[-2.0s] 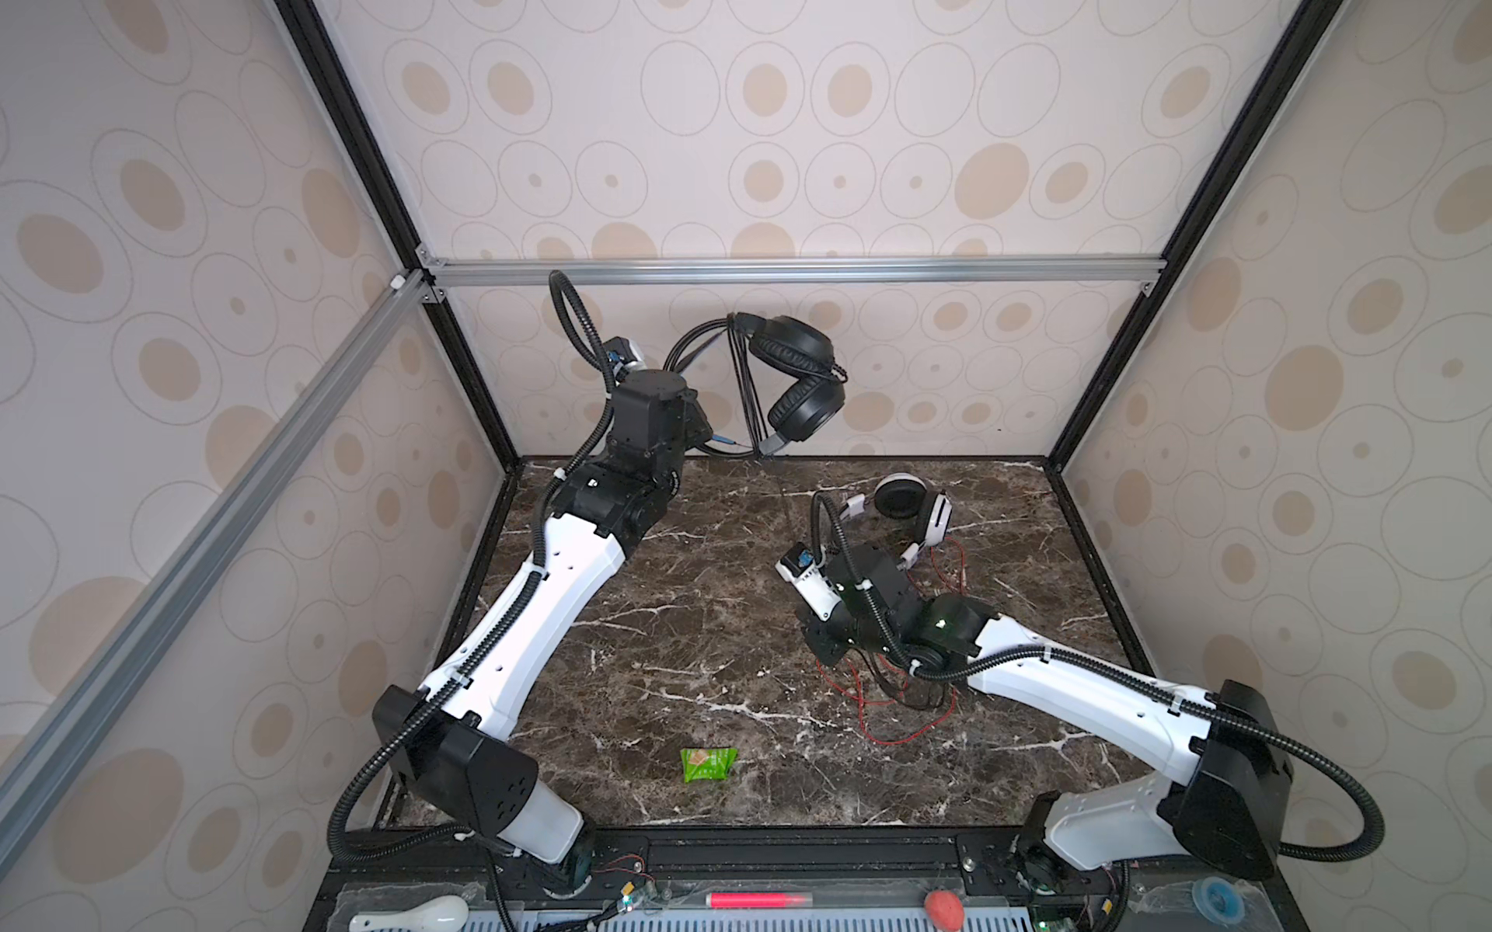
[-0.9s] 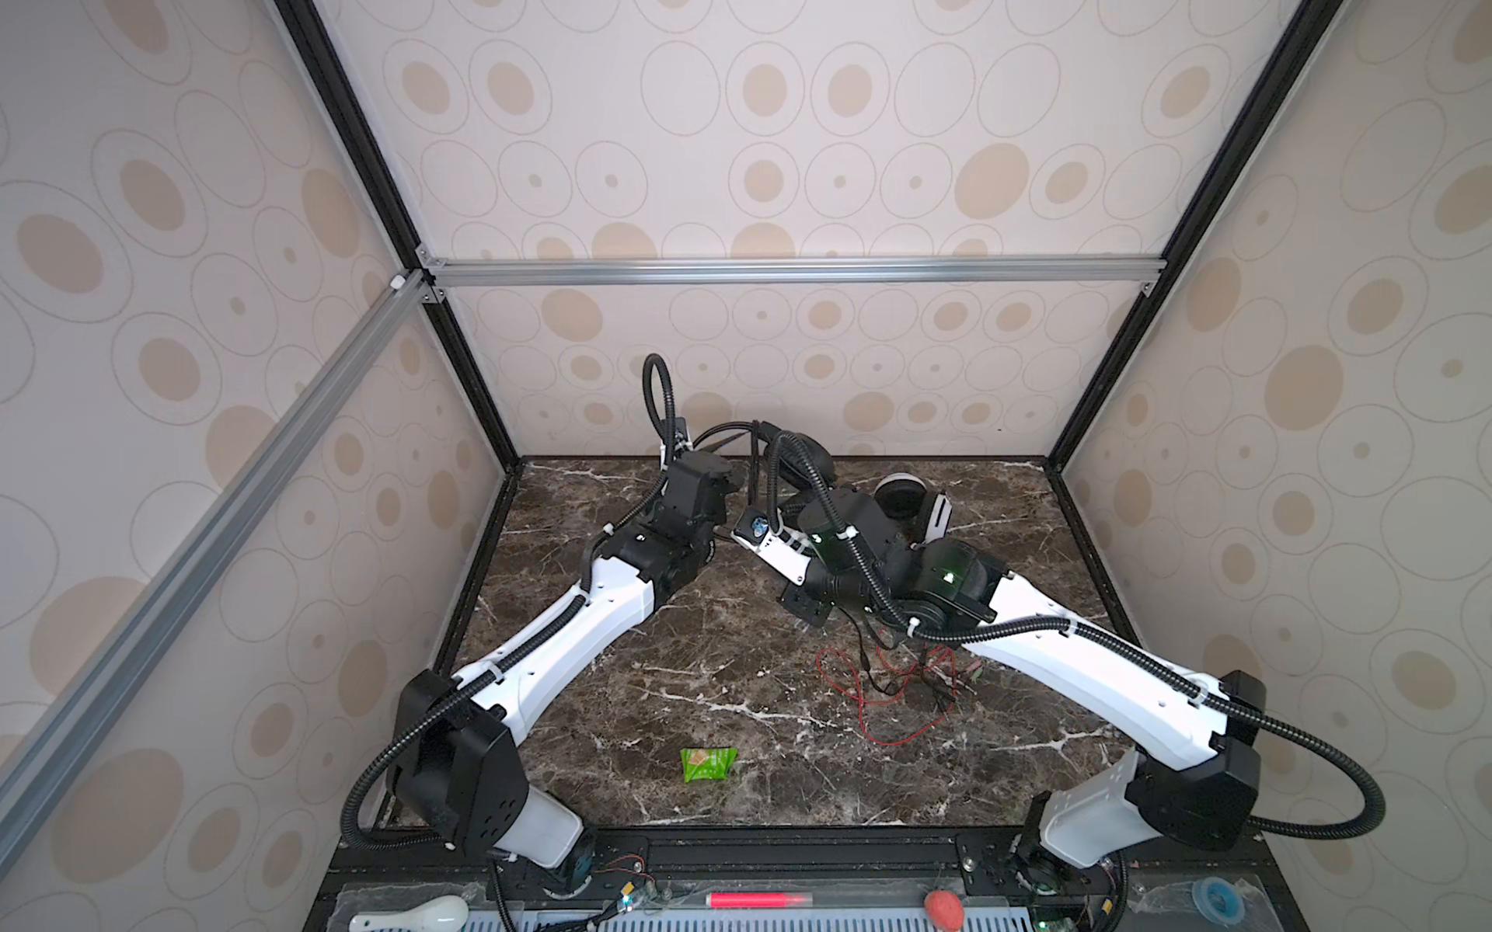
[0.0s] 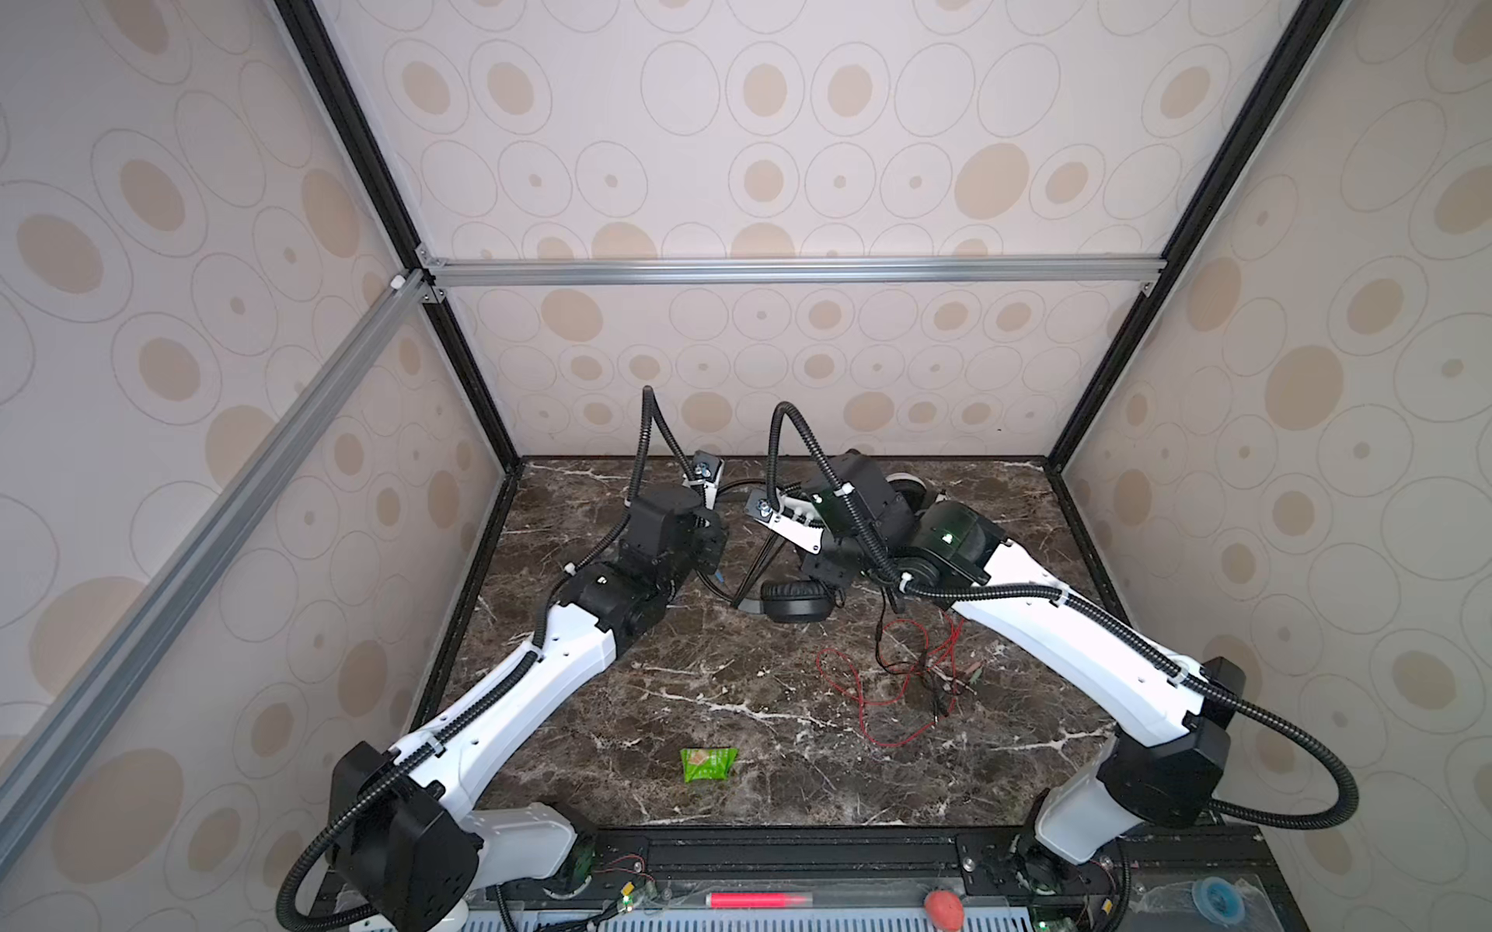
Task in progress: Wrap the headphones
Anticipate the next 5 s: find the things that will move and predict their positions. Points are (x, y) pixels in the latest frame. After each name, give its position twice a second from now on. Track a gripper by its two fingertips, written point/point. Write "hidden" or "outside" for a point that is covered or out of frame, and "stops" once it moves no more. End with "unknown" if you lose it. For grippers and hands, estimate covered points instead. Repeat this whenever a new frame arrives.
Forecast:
black and blue headphones: (779, 559) (784, 571) (789, 581) (804, 565) (823, 534) (845, 500) (855, 476) (859, 456) (866, 442) (872, 431) (877, 427)
left gripper: (720, 562)/(716, 548) (722, 564)/(718, 550) (723, 565)/(721, 551) (730, 537)/(728, 522) (741, 489)/(741, 469) (754, 443)/(764, 418) (759, 423)/(773, 400) (758, 405)/(772, 380) (760, 390)/(775, 365) (763, 377)/(779, 354) (766, 374)/(783, 350)
right gripper: (800, 555)/(807, 564) (824, 549)/(831, 559) (845, 540)/(852, 549) (859, 525)/(866, 534) (883, 519)/(889, 528) (904, 534)/(908, 543) (914, 524)/(919, 534) (918, 540)/(923, 549) (895, 557)/(901, 566) (868, 572)/(875, 582) (860, 568)/(867, 577)

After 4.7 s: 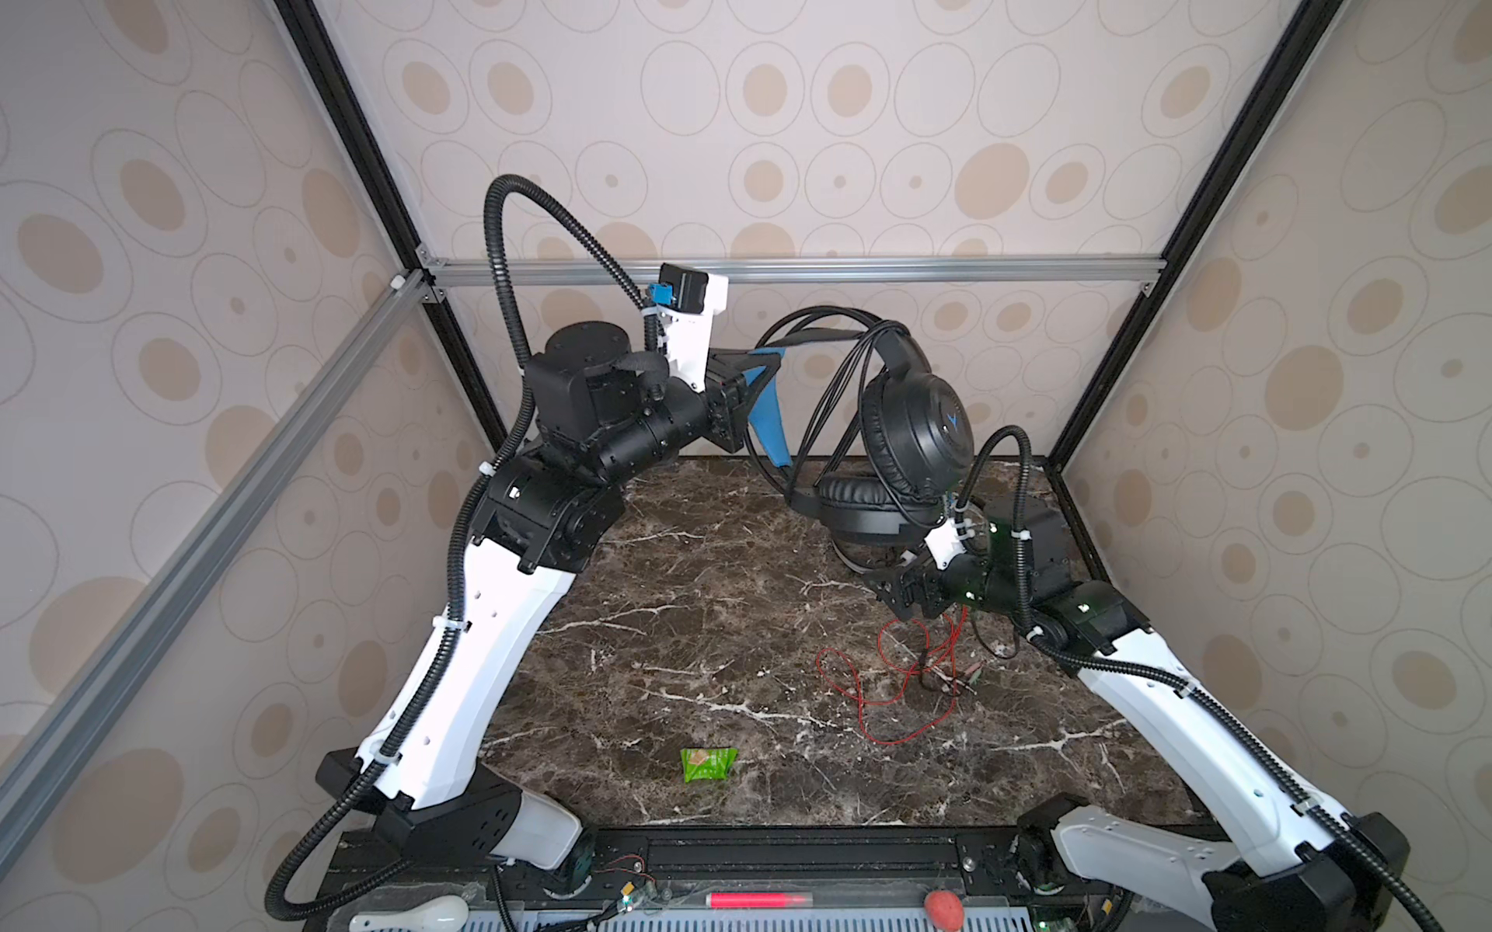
black and blue headphones: (874, 431) (879, 424) (881, 422) (881, 419) (881, 415) (883, 414) (880, 399) (879, 398) (873, 385) (854, 340) (831, 368)
left gripper: (765, 377)/(781, 354) (766, 370)/(784, 347) (767, 368)/(786, 345) (769, 365)/(786, 344) (772, 361)/(788, 338) (774, 361)/(790, 340) (769, 354)/(785, 331) (769, 360)/(785, 338) (760, 360)/(774, 337) (760, 377)/(753, 354) (760, 416)/(749, 397)
right gripper: (874, 582)/(881, 592) (848, 555)/(855, 564) (838, 547)/(845, 556) (853, 557)/(860, 567) (853, 561)/(860, 570) (856, 555)/(863, 564) (865, 555)/(871, 564) (866, 553)/(873, 562) (869, 556)/(876, 565) (859, 587)/(869, 597) (836, 606)/(845, 615)

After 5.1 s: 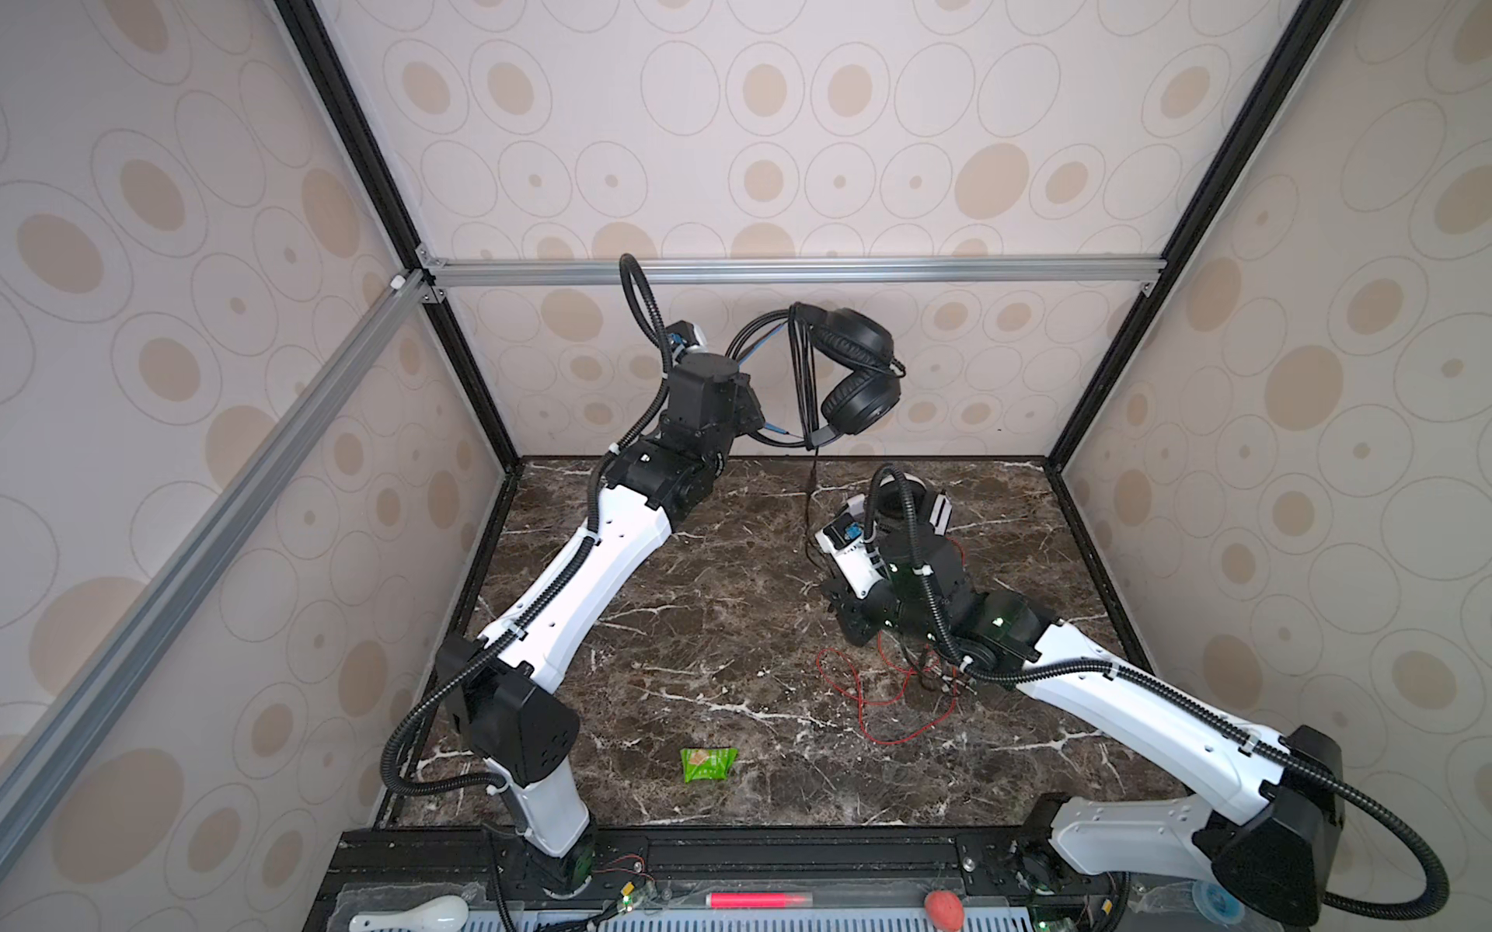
black and blue headphones: (828, 373) (815, 470) (807, 548) (814, 566) (814, 576) (811, 590) (809, 605) (803, 616) (802, 619) (776, 596) (736, 545)
left gripper: (760, 422)/(748, 403) (753, 490)/(746, 474) (746, 545)/(741, 531) (753, 559)/(751, 543) (751, 569)/(748, 552) (747, 577)/(746, 561) (744, 585)/(744, 569) (740, 593)/(740, 576) (735, 596)/(735, 580) (712, 578)/(708, 563) (680, 540)/(676, 528)
right gripper: (832, 608)/(842, 617) (832, 579)/(840, 588) (828, 552)/(835, 562) (830, 566)/(837, 576) (830, 576)/(837, 585) (835, 580)/(842, 589) (841, 584)/(847, 593) (849, 583)/(862, 594) (883, 582)/(904, 600) (896, 573)/(919, 596) (884, 560)/(906, 585)

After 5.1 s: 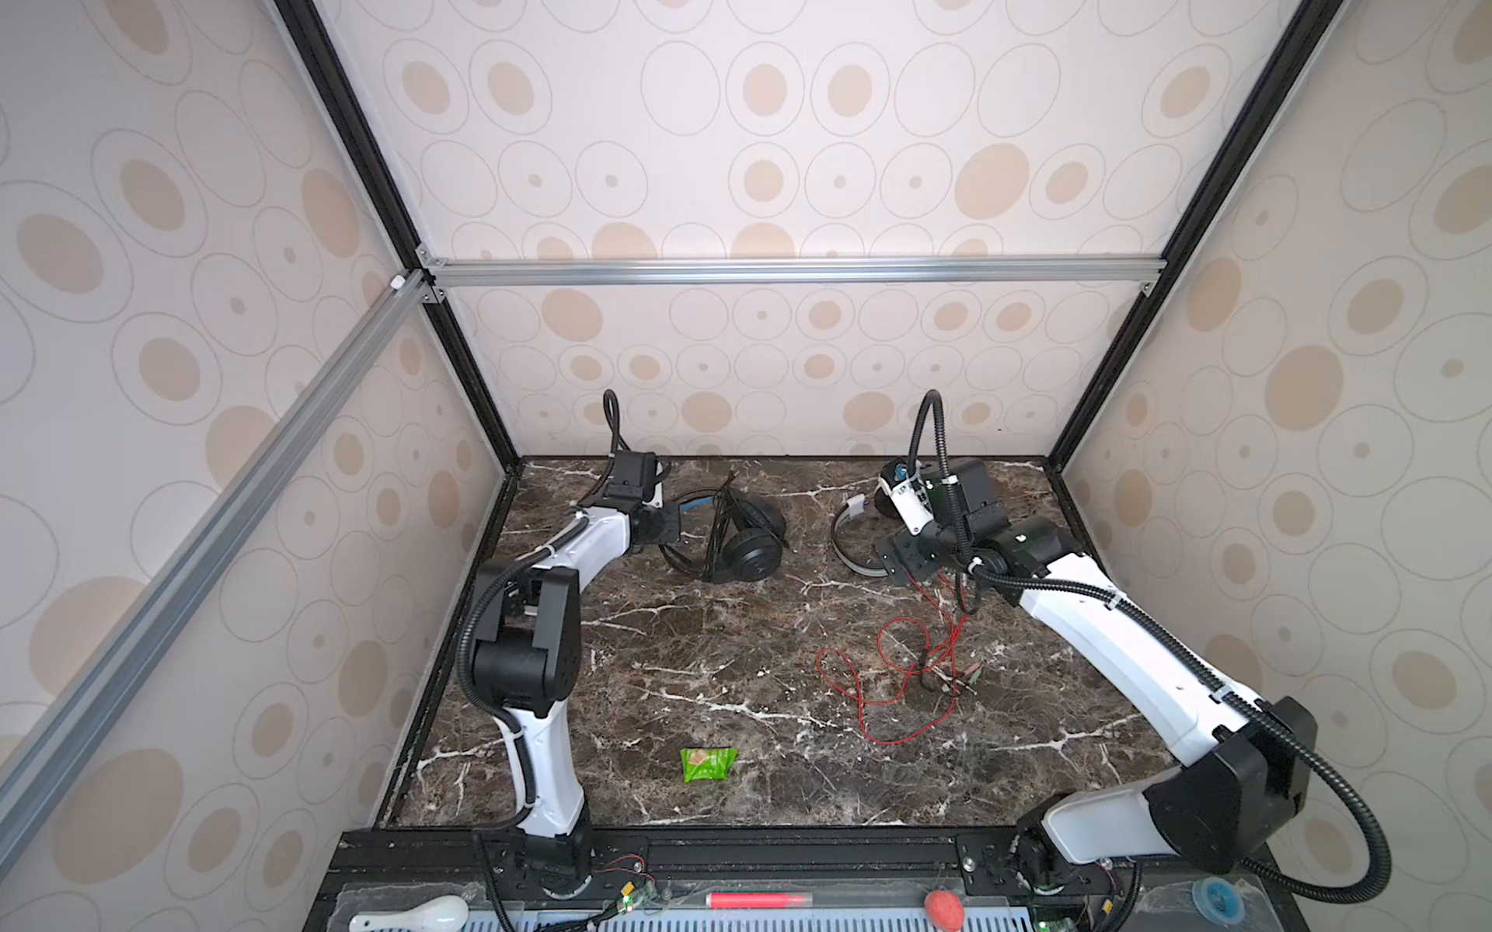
white headphones: (893, 522) (893, 522) (893, 522) (893, 522) (893, 522) (893, 522) (893, 522) (895, 523) (894, 545) (882, 579) (875, 593)
left gripper: (674, 531)/(669, 520) (681, 527)/(676, 515) (680, 534)/(676, 512) (676, 535)/(674, 503) (691, 533)/(690, 500) (853, 573)/(851, 542) (877, 560)/(874, 535) (855, 562)/(844, 542) (845, 569)/(836, 556) (827, 588)/(820, 576) (822, 600)/(808, 590)
right gripper: (881, 557)/(902, 582) (870, 541)/(891, 573) (864, 531)/(882, 566) (873, 526)/(889, 563) (890, 529)/(901, 564) (920, 560)/(924, 596) stops

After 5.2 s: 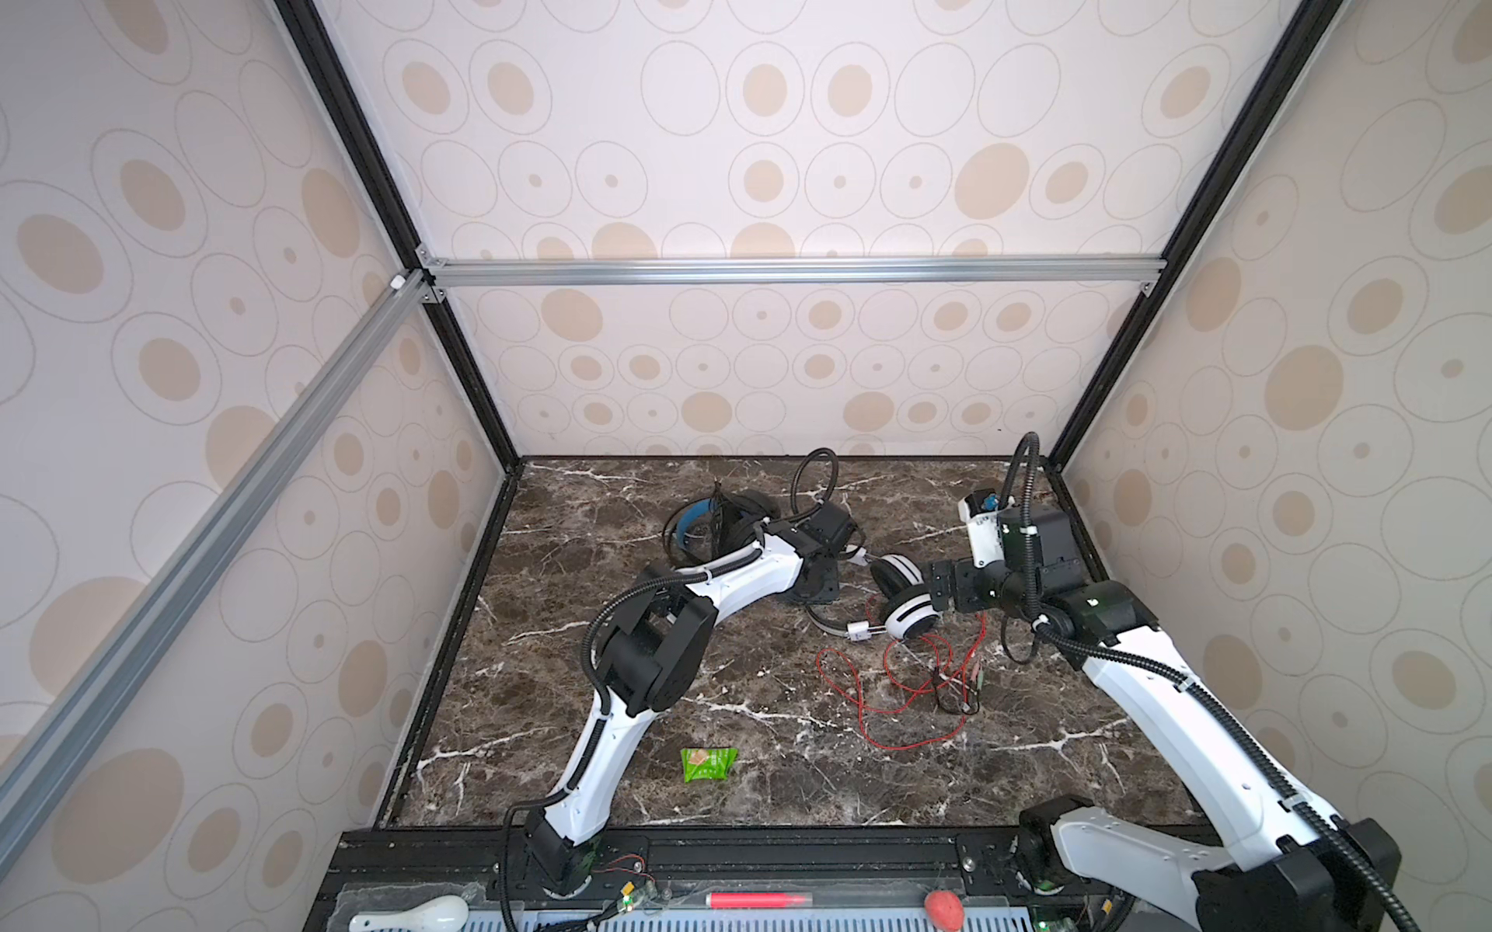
white headphones: (874, 594) (874, 594) (874, 594) (874, 594) (874, 596) (877, 597) (891, 594) (906, 581) (903, 582) (890, 560) (870, 543)
left gripper: (825, 603)/(804, 594) (835, 613)/(811, 608) (868, 641)/(882, 613) (879, 645)/(896, 620) (886, 641)/(901, 617) (894, 636)/(907, 613) (910, 619)/(919, 599) (921, 590)/(928, 571) (902, 581)/(909, 565) (882, 558)/(889, 542) (865, 532)/(872, 516)
right gripper: (923, 566)/(928, 606) (923, 566)/(928, 606) (923, 566)/(928, 606) (925, 566)/(930, 606) (925, 566)/(930, 606) (929, 562)/(934, 601) (942, 550)/(947, 590) (940, 567)/(950, 606) (909, 630)/(937, 659) (900, 626)/(929, 652) (896, 598)/(922, 628)

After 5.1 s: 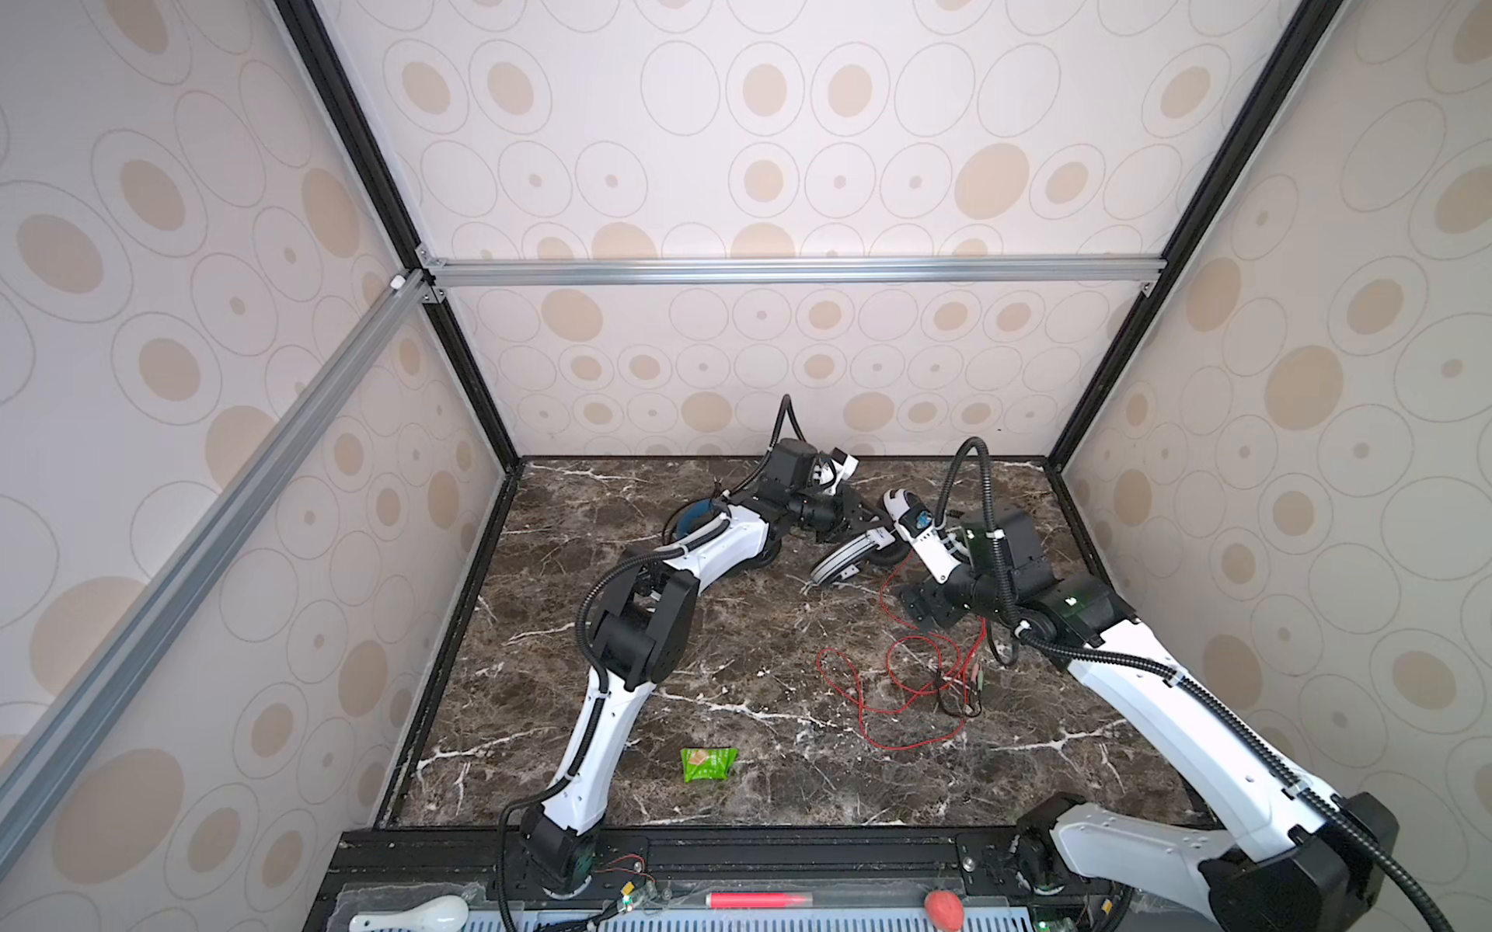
white headphones: (867, 541) (914, 530) (961, 519) (971, 525) (974, 536) (1010, 561) (987, 581) (946, 599) (930, 606) stops
left gripper: (863, 529)/(870, 513) (904, 520)/(910, 505) (946, 511)/(950, 497) (955, 516)/(960, 500) (950, 530)/(959, 508) (891, 526)/(906, 488) (854, 556)/(867, 520) (825, 597)/(834, 566) (840, 612)/(845, 584) (873, 609)/(871, 582) (881, 606)/(874, 582)
right gripper: (895, 594)/(921, 624) (894, 612)/(916, 645) (893, 629)/(912, 666) (895, 603)/(915, 646) (905, 593)/(924, 641) (922, 575)/(927, 615) (897, 573)/(905, 606) (861, 575)/(876, 602) (861, 551)/(874, 581) (899, 528)/(904, 568) (932, 531)/(935, 578)

